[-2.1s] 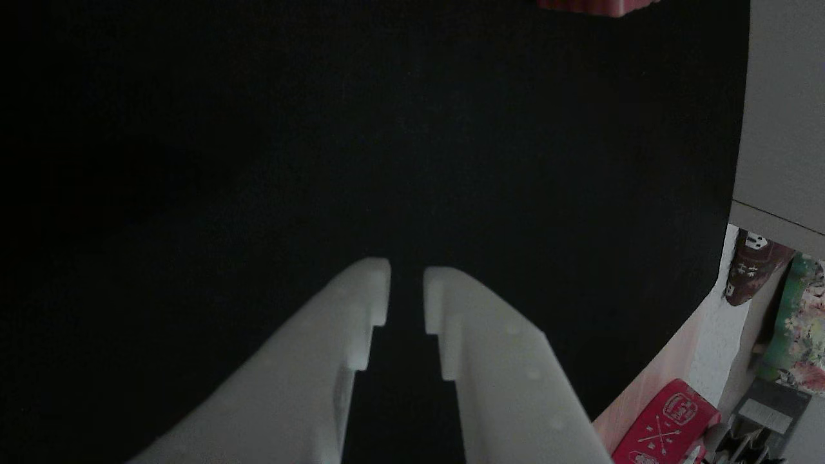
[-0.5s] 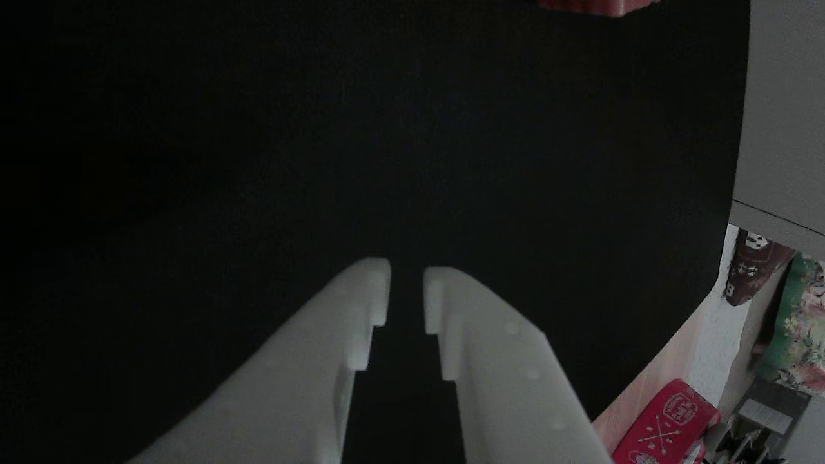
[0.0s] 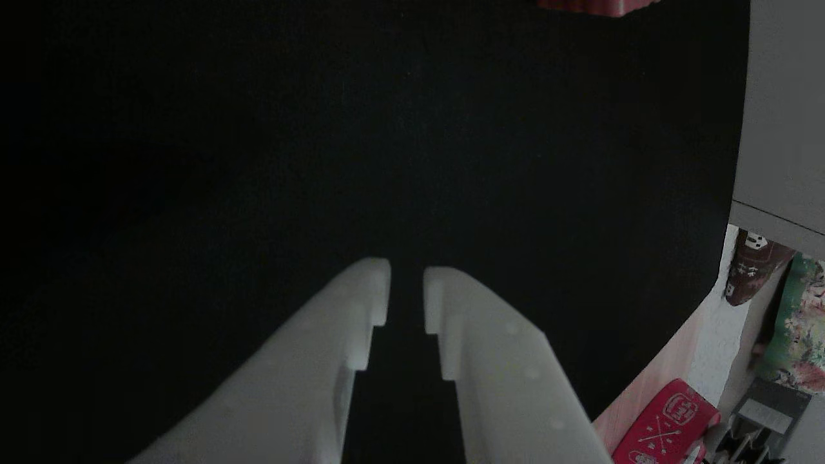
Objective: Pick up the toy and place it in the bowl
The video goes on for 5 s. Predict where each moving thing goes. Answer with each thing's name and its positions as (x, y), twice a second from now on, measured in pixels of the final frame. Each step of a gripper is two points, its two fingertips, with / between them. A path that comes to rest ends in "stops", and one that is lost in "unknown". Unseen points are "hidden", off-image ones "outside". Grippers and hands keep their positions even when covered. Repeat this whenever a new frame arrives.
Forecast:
pink toy block: (598, 3) (598, 3) (598, 3) (531, 55) (446, 121) (427, 150) (419, 122) (387, 134) (378, 142) (382, 151) (390, 167)
white gripper: (379, 263)/(436, 271) (379, 263)/(436, 271) (379, 263)/(436, 271) (379, 262)/(435, 271) (379, 262)/(434, 271) (384, 261)/(438, 268) (385, 244)/(440, 251) stops

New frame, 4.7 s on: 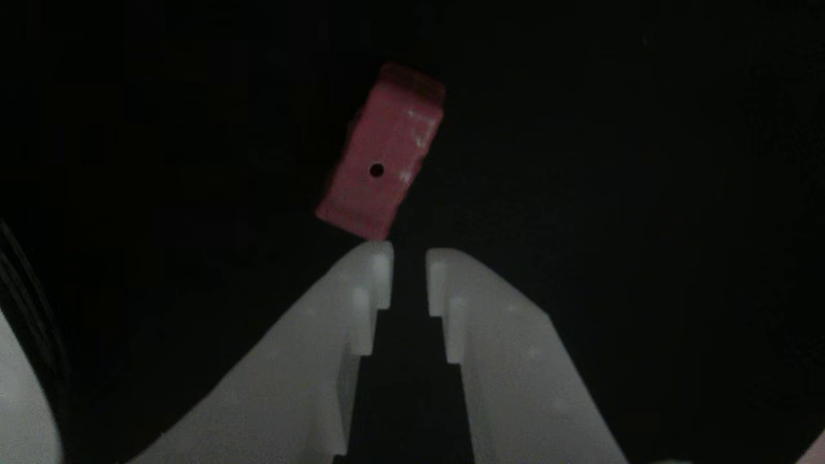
pink toy block: (382, 153) (396, 177) (391, 178) (419, 196) (448, 197) (492, 304) (514, 371) (513, 368) (477, 343) (447, 325) (443, 324)
white gripper: (383, 245)/(437, 253) (383, 246)/(437, 254) (383, 246)/(438, 254) (383, 246)/(672, 260) (383, 245)/(672, 259) (383, 265)/(669, 282) (381, 270)/(667, 289) (380, 264)/(666, 284) (380, 264)/(612, 277) (377, 263)/(537, 274) (376, 263)/(513, 275)

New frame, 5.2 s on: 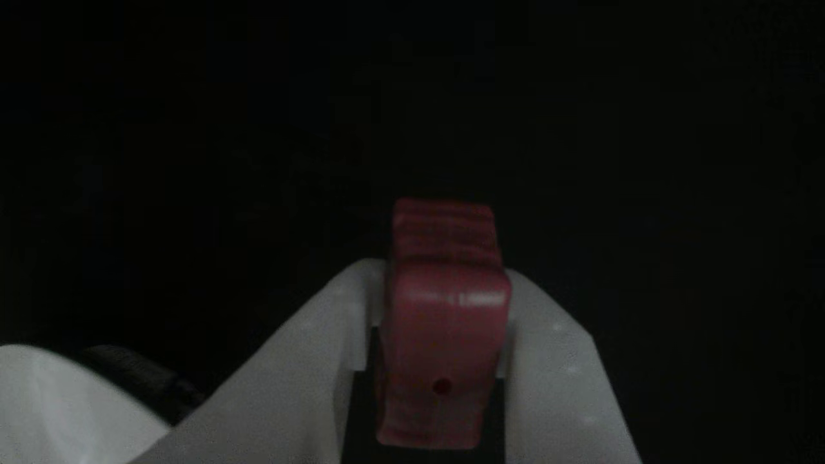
pink toy block: (443, 324) (450, 322) (442, 329) (467, 306) hidden hidden hidden hidden hidden hidden hidden
white gripper: (376, 263)/(513, 275) (380, 266)/(517, 273) (379, 275)/(511, 284) (379, 273)/(559, 281) (380, 270)/(547, 278) (381, 267)/(493, 276) (382, 264)/(440, 273) stops

